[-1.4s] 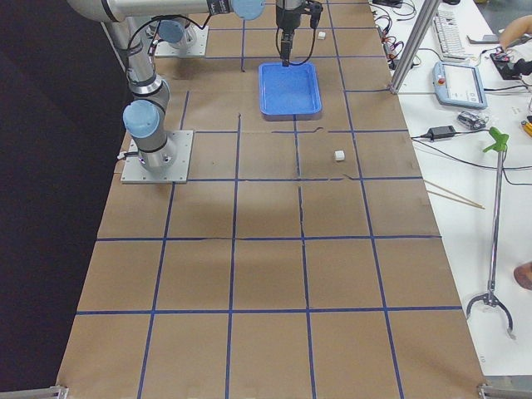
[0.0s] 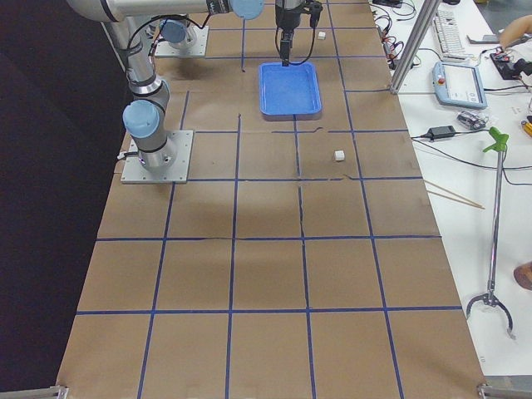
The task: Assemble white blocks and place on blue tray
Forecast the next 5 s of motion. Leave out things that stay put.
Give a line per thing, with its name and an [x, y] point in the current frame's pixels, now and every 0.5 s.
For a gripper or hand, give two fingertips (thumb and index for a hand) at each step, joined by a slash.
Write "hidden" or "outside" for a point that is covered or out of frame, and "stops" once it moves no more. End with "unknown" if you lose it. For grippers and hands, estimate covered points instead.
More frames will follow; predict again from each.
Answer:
white block: [322, 35] [322, 35] [322, 35] [322, 35] hidden hidden hidden hidden hidden [295, 78] [294, 79]
robot's left gripper: outside/[309, 6] [323, 12]/[324, 22] [324, 27]/[323, 36] [321, 35]/[318, 42] [320, 36]/[317, 43] [320, 36]/[319, 39] [323, 33]/[323, 37] [312, 51]/[311, 56] [296, 71]/[295, 76] [293, 80]/[292, 84] [293, 80]/[290, 84]
robot's right gripper: [289, 50]/[286, 67] [289, 50]/[287, 67] [287, 51]/[293, 67] [285, 56]/[301, 69] [299, 61]/[322, 68] [311, 67]/[335, 71] [318, 94]/[343, 96] [325, 125]/[349, 124] [327, 138]/[350, 136] [330, 146]/[352, 144] [330, 152]/[352, 151]

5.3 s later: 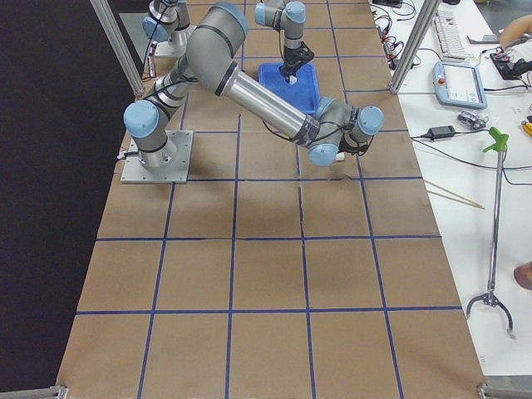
white block: [339, 155] [339, 155] [339, 155] [340, 155] [342, 152] [344, 150] [338, 125] [330, 101] [316, 96] [303, 91] [295, 88]
human hand: [505, 47]/[501, 49] [505, 47]/[501, 49] [505, 47]/[501, 49] [505, 47]/[501, 49] [505, 47]/[501, 49] [505, 47]/[501, 49] [505, 47]/[501, 49] [506, 48]/[502, 50] [509, 49]/[508, 53] [511, 51]/[514, 56] [513, 52]/[518, 58]
robot's left gripper: [293, 80]/[287, 83] [292, 81]/[285, 82] [293, 83]/[285, 83] [298, 81]/[282, 82] [304, 58]/[285, 60] [305, 16]/[286, 20] [295, 1]/[280, 8] outside/[282, 4] outside stops
robot's right gripper: [329, 155]/[351, 154] [325, 157]/[346, 156] [327, 159]/[347, 158] [330, 158]/[345, 158] [334, 158]/[342, 158] [340, 152]/[348, 152] [338, 129]/[347, 128] [322, 102]/[330, 101] [302, 92]/[309, 92] [294, 92]/[301, 92] [290, 92]/[297, 92]

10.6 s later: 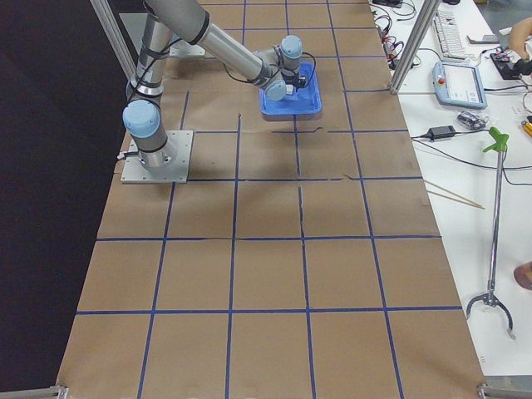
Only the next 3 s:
human hand: [521, 55]/[527, 58] [517, 53]/[522, 59] [513, 52]/[518, 59] [512, 51]/[516, 57] [510, 51]/[514, 56] [508, 52]/[512, 56] [507, 50]/[511, 54]
robot's right gripper: [281, 91]/[295, 91] [281, 86]/[300, 87] [283, 76]/[302, 80] [288, 71]/[305, 80] [288, 63]/[299, 78] [281, 58]/[287, 75] [279, 57]/[280, 73]

